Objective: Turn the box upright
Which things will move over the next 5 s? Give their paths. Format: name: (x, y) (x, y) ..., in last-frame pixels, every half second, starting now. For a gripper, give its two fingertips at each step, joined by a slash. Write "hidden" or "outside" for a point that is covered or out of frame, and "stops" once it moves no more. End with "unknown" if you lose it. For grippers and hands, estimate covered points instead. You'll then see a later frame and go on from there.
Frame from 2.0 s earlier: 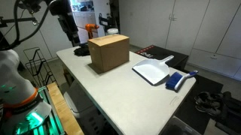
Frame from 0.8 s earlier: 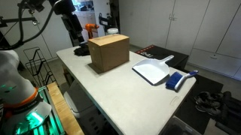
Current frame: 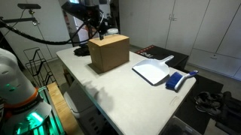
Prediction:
brown cardboard box: (109, 53) (109, 53) (110, 52) (111, 52) (112, 52) (113, 52) (114, 51) (114, 53) (113, 56) (112, 58) (112, 58)
gripper: (102, 40)/(92, 34) (109, 45)/(99, 39) (115, 48)/(106, 42) (117, 50)/(108, 44) (120, 53)/(111, 47) (121, 57)/(113, 51) (120, 63)/(112, 56) (117, 68)/(108, 62) (111, 65)/(102, 58) (102, 52)/(97, 46) (99, 42)/(96, 38)

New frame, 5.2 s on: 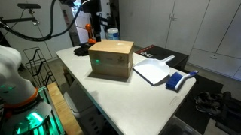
brown cardboard box: (112, 58) (112, 58) (112, 58) (112, 58) (112, 58) (112, 58) (111, 58) (111, 57) (111, 53) (110, 49) (111, 50)
gripper: (99, 42)/(97, 38) (104, 30)/(101, 26) (116, 34)/(114, 32) (118, 38)/(117, 37) (118, 40)/(117, 41) (119, 40)/(118, 40) (118, 42)/(117, 43) (117, 43)/(116, 44) (116, 39)/(116, 40) (113, 37)/(113, 37) (113, 35)/(113, 35)

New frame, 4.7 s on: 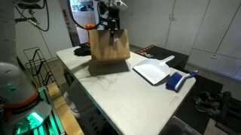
brown cardboard box: (110, 47) (111, 52) (113, 55) (113, 55) (113, 55) (113, 55) (111, 55) (103, 56) stops
gripper: (112, 37)/(112, 37) (115, 33)/(114, 34) (115, 34)/(114, 34) (117, 39)/(112, 37) (124, 43)/(116, 39) (120, 50)/(114, 46) (116, 50)/(115, 49) (112, 48)/(112, 47) (112, 48)/(112, 47) (114, 36)/(108, 32) (104, 16)/(96, 12)

